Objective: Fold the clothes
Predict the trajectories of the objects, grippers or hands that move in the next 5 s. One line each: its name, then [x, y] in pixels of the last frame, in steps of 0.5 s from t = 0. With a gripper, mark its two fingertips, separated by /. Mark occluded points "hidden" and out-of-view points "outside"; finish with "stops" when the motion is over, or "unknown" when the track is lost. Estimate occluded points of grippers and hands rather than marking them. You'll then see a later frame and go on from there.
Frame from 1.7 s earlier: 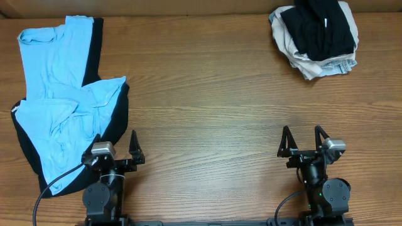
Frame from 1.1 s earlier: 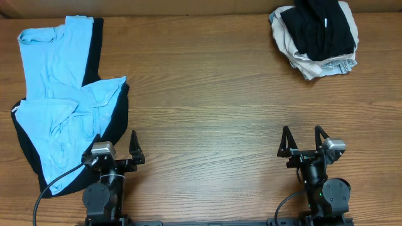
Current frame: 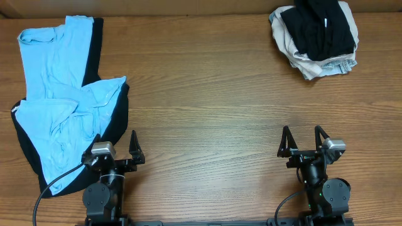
robot's left gripper: [100, 135]/[133, 131] [100, 135]/[133, 131] [102, 135]/[135, 132] [95, 130]/[130, 127] [104, 105]/[138, 102] [105, 74]/[138, 78] [79, 79]/[105, 79] [97, 88]/[114, 91] [113, 91]/[118, 92] [114, 89]/[114, 89] [115, 77]/[116, 77]
robot's right gripper: [285, 127]/[316, 127] [285, 127]/[316, 127] [281, 129]/[311, 127] [288, 131]/[320, 127] [290, 116]/[324, 116] [275, 93]/[307, 97] [269, 99]/[292, 103] stops

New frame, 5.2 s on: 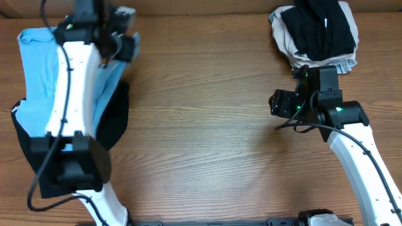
light blue t-shirt: [65, 88] [107, 88] [149, 89] [175, 89] [175, 89] [175, 89] [175, 89] [175, 89] [175, 89] [179, 87] [192, 95]
black garment with white logo: [74, 122] [79, 120] [85, 118] [88, 116] stops
robot's left gripper: [132, 50]/[132, 50] [245, 71]/[245, 71] [297, 86]/[300, 89] [243, 43]/[267, 62] [143, 25]/[173, 32] [96, 34]/[128, 36] [83, 36]/[115, 36] [84, 38]/[116, 38] [84, 38]/[116, 39] [84, 39]/[116, 39] [90, 59]/[119, 58]
robot's right gripper: [270, 101]/[291, 105] [321, 87]/[345, 97] [351, 96]/[375, 113] [341, 96]/[365, 111] [282, 90]/[306, 94] [205, 91]/[225, 89] [165, 105]/[183, 99] [160, 103]/[175, 98] [154, 115]/[167, 109] [179, 109]/[179, 109] [229, 126]/[229, 126]

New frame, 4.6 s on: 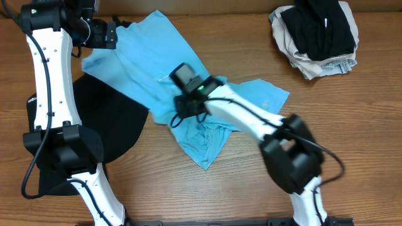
light blue t-shirt: [180, 87] [195, 97] [211, 107] [220, 113] [220, 113] [219, 113] [217, 113] [207, 113] [202, 113] stops
robot's left gripper: [85, 40]/[117, 40] [91, 64]/[120, 63] [120, 69]/[144, 72] [152, 86]/[172, 100] [157, 102]/[172, 115] [162, 101]/[170, 108] [155, 103]/[155, 103] [133, 97]/[133, 97] [113, 103]/[142, 111] [129, 97]/[149, 106] [126, 102]/[144, 109]
robot's right gripper: [189, 109]/[189, 109] [235, 134]/[236, 134] [260, 155]/[270, 157] [254, 145]/[276, 150] [260, 138]/[282, 144] [259, 135]/[281, 141] [258, 130]/[279, 136] [255, 131]/[276, 137] [250, 132]/[272, 136] [249, 128]/[272, 131] [250, 127]/[273, 131]

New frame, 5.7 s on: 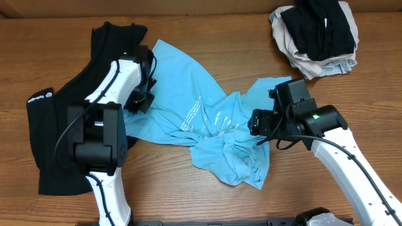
light blue t-shirt: [202, 113] [201, 110] [207, 108] [207, 108] [207, 108] [207, 105] [186, 85] [172, 82] [188, 75] [215, 25] [214, 25]
robot's left gripper: [133, 112]/[133, 112] [119, 54]/[119, 55] [109, 31]/[109, 31] [110, 31]/[110, 31] [110, 31]/[110, 31] [95, 29]/[95, 29] [49, 12]/[49, 12] outside outside outside outside
robot's right gripper: [249, 125]/[272, 129] [237, 136]/[261, 137] [224, 169]/[245, 167] [213, 169]/[231, 162] [218, 163]/[221, 162] [252, 134]/[252, 134] [335, 70]/[335, 70] [369, 60]/[369, 60] [342, 2]/[342, 2] outside outside

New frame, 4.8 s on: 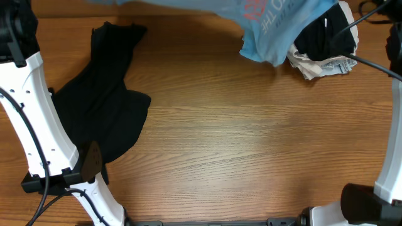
light blue t-shirt: [226, 6] [196, 54] [198, 73] [200, 90] [202, 97] [202, 97] [202, 97] [202, 97] [200, 93] [195, 93] [189, 108]
robot's left gripper: outside [49, 33]/[50, 33] [68, 68]/[69, 68] [93, 109]/[93, 109] [115, 110]/[115, 110] [114, 107]/[114, 107] [112, 105]/[112, 105] [110, 104]/[110, 104] [92, 100]/[92, 100] [73, 115]/[74, 115] [65, 141]/[65, 141]
robot's right gripper: outside [310, 45]/[310, 45] [310, 90]/[310, 90] [302, 137]/[315, 144] [290, 117]/[312, 125] [260, 116]/[276, 118] [254, 131]/[265, 131] [268, 134]/[269, 134] [297, 112]/[297, 112] [332, 133]/[332, 133] [334, 138]/[334, 138]

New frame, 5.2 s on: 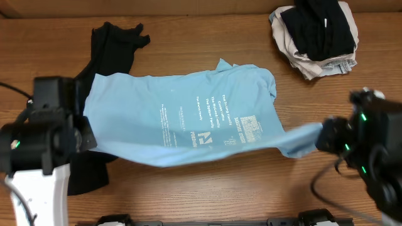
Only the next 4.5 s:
robot's left gripper: [69, 139]/[69, 139] [88, 109]/[88, 109] [83, 124]/[102, 118] [77, 70]/[108, 67] [91, 73]/[116, 71] [87, 79]/[110, 76] [92, 78]/[105, 77] [98, 78]/[99, 78] [93, 72]/[93, 72] [104, 78]/[104, 78]
robot's right gripper: [323, 120]/[324, 120] [288, 95]/[288, 95] [269, 101]/[289, 104] [264, 72]/[288, 74] [264, 73]/[288, 75] [264, 72]/[288, 74] [264, 71]/[288, 73] [264, 71]/[288, 73] [263, 66]/[287, 68] [254, 52]/[278, 52]

